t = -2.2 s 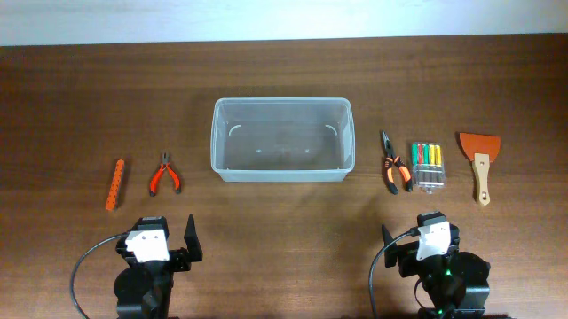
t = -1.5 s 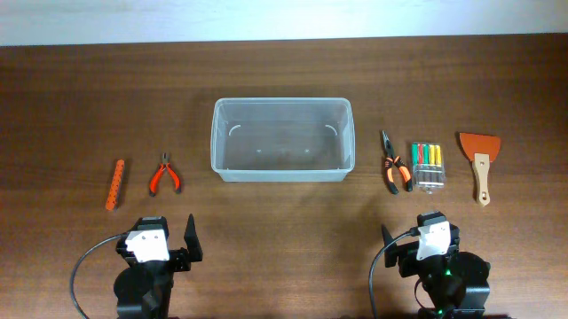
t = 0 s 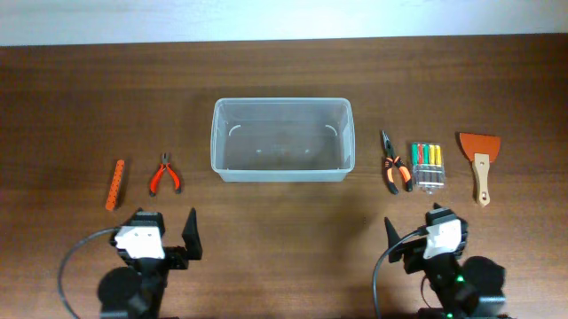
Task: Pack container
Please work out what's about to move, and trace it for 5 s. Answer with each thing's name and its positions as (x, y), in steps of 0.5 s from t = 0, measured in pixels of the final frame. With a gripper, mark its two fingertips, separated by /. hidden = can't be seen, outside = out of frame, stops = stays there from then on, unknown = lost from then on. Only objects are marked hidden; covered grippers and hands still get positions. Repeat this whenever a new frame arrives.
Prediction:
orange scraper with wooden handle: (480, 164) (480, 164) (480, 164) (480, 164) (480, 164) (480, 164) (480, 164) (479, 163) (479, 162) (479, 161) (484, 139)
robot's left gripper: (144, 209)/(193, 210) (135, 154)/(187, 159) (147, 149)/(193, 153) stops
robot's right gripper: (387, 219)/(432, 206) (409, 176)/(459, 162) (435, 136)/(487, 129) (484, 139)/(529, 148) (462, 159)/(502, 165) (465, 157)/(498, 162) (460, 162)/(491, 168) (466, 163)/(486, 167) (464, 166)/(485, 170) (469, 167)/(481, 170) (469, 162)/(479, 164)

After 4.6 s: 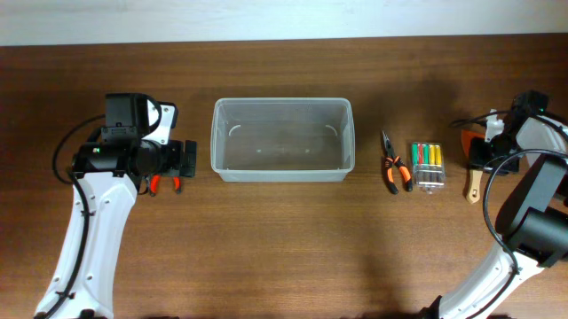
orange scraper with wooden handle: (479, 160) (485, 134) (399, 108) (293, 96) (291, 124) (296, 137) (297, 141) stops
robot's right gripper: (468, 167)/(481, 170) (472, 151)/(482, 154) (401, 74)/(411, 72) (289, 105)/(293, 97) (291, 132)/(292, 125) (314, 126)/(324, 88) (432, 72)/(476, 56) (449, 118)/(488, 130) (421, 138)/(458, 142) (410, 163)/(445, 165) (410, 163)/(444, 164)

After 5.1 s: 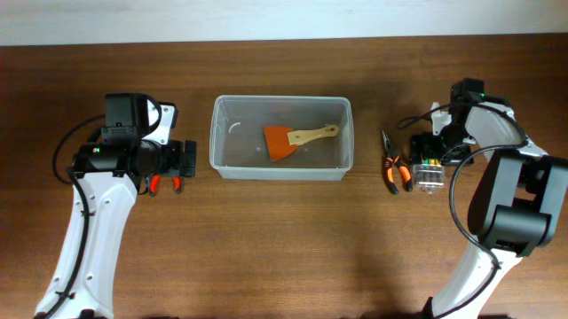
colorful screwdriver set in clear case: (428, 167) (427, 167) (430, 155) (350, 112) (296, 128) (297, 153) (314, 156) stops
robot's right gripper: (411, 163)/(445, 165) (409, 165)/(436, 165) (415, 153)/(436, 154) (362, 89)/(384, 82) (262, 137)/(270, 115) (301, 164)/(307, 137) (293, 129)/(315, 94) (381, 68)/(426, 62) (401, 134)/(441, 140) (400, 157)/(433, 159) (394, 167)/(425, 166)

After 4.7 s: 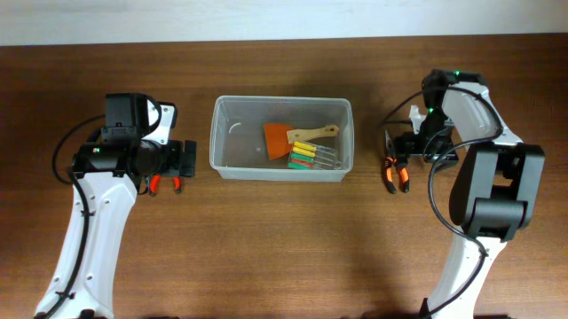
orange and black long-nose pliers: (394, 165) (394, 165) (394, 165) (394, 166) (394, 167) (394, 167) (394, 167) (395, 165) (396, 160) (405, 131) (375, 115)
robot's right gripper: (398, 170)/(431, 171) (393, 166)/(419, 164) (392, 168)/(417, 166) (389, 170)/(415, 169) (398, 151)/(428, 146) (400, 170)/(430, 160) (397, 176)/(425, 168) (399, 176)/(416, 172) (405, 176)/(410, 175) (414, 152)/(415, 152) (359, 97)/(360, 97)

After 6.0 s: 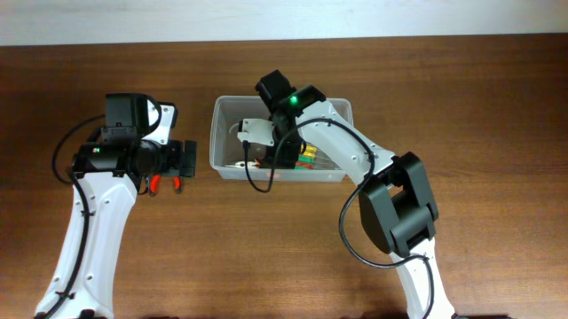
small red cutting pliers: (165, 175) (165, 175) (165, 175) (165, 175) (165, 175) (164, 175) (164, 175) hidden hidden hidden (258, 145)
robot's left gripper: (148, 151)/(192, 155) (148, 140)/(193, 145) (148, 146)/(192, 145) (153, 189)/(193, 185) (158, 190)/(193, 186) (171, 181)/(180, 179) (175, 180)/(176, 180) (168, 160)/(169, 160) (206, 100)/(207, 100) (249, 132)/(249, 133) (242, 145)/(250, 162)
robot's right gripper: (274, 166)/(277, 138) (324, 85)/(362, 59) (477, 61)/(525, 77) (493, 76)/(537, 96) stops

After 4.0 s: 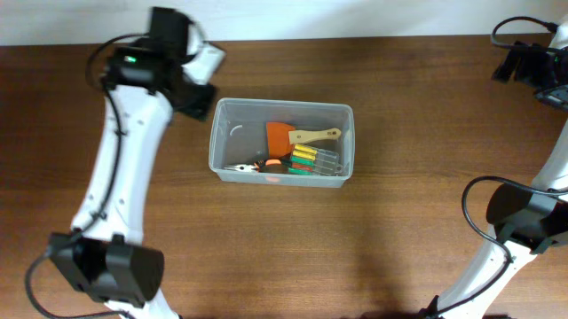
orange socket rail: hidden hidden (115, 184) (115, 184) (115, 184) (115, 184) (114, 183) (105, 174) (209, 90) (255, 118) hidden
robot's left gripper: (206, 100)/(207, 100) (249, 132)/(249, 133) (242, 145)/(250, 162) (183, 123)/(216, 146) (92, 150)/(131, 149) (103, 185)/(134, 184) (113, 187)/(122, 187) (108, 177)/(113, 176) (221, 97)/(224, 102) (257, 126)/(258, 133) (248, 100)/(258, 136)

